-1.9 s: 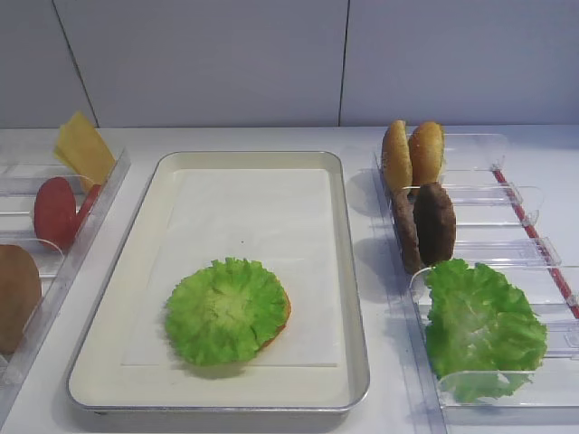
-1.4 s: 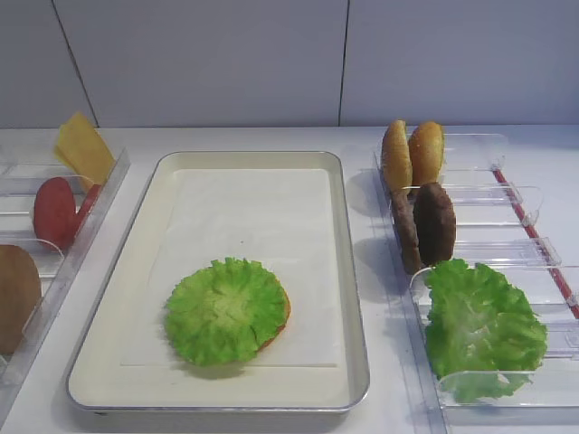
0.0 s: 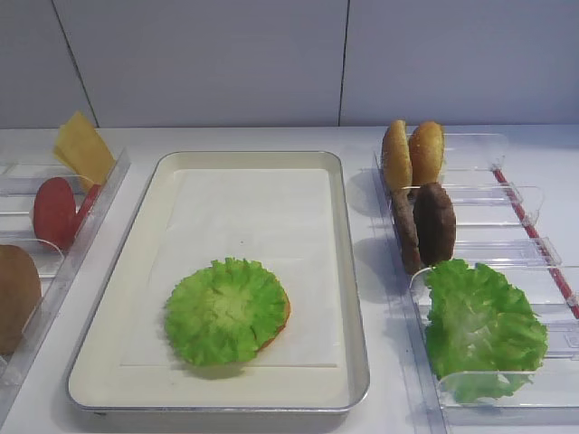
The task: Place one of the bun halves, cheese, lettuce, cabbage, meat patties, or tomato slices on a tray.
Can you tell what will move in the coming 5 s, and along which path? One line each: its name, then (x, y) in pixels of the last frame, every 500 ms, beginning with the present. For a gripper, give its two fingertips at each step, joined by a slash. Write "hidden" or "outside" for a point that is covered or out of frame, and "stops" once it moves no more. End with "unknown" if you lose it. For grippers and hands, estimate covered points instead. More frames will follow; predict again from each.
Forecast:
red tomato slice: (85, 212) (85, 212) (85, 212) (85, 212) (85, 212) (85, 212) (85, 212) (86, 209) (90, 194) (100, 199) (123, 238)
robot's left gripper: outside outside/(15, 228) (52, 179)/(88, 193) (68, 190)/(102, 203) (80, 193)/(112, 206) (81, 192)/(102, 202) (80, 202)/(98, 211) (85, 206)/(90, 208) (73, 197)/(79, 200) (94, 159)/(101, 161) (98, 212)/(105, 213)

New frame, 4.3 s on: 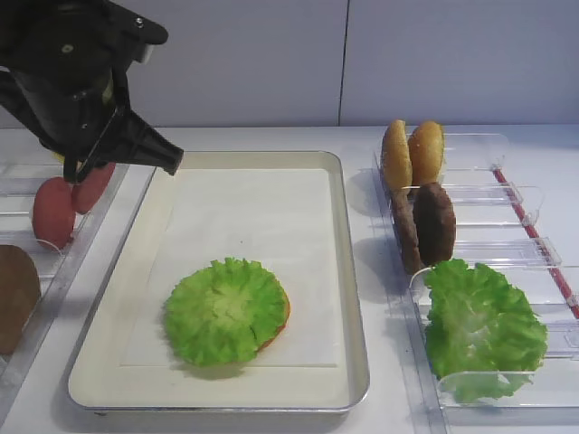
red tomato slice: (92, 185) (115, 224) (137, 262) (163, 282) (195, 277) (227, 272) (234, 278) (235, 287) (242, 292) (240, 294) (237, 297)
robot's left gripper: (99, 162)/(105, 165) (95, 167)/(103, 168) (98, 229)/(105, 229) (158, 278)/(164, 278) (188, 237)/(193, 235) (219, 245)/(223, 242) (226, 261)/(229, 258) (221, 265)/(224, 262) (227, 280)/(231, 277) (229, 280)/(234, 276) (220, 289)/(245, 268)

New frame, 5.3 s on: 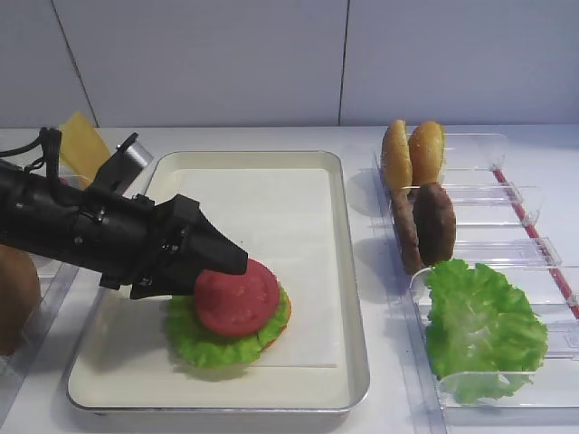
robot's left gripper: (218, 285)/(244, 268) (200, 276)/(229, 265) (167, 235)/(199, 231) (88, 195)/(126, 202) (37, 160)/(81, 170) outside/(14, 106) outside outside outside outside outside

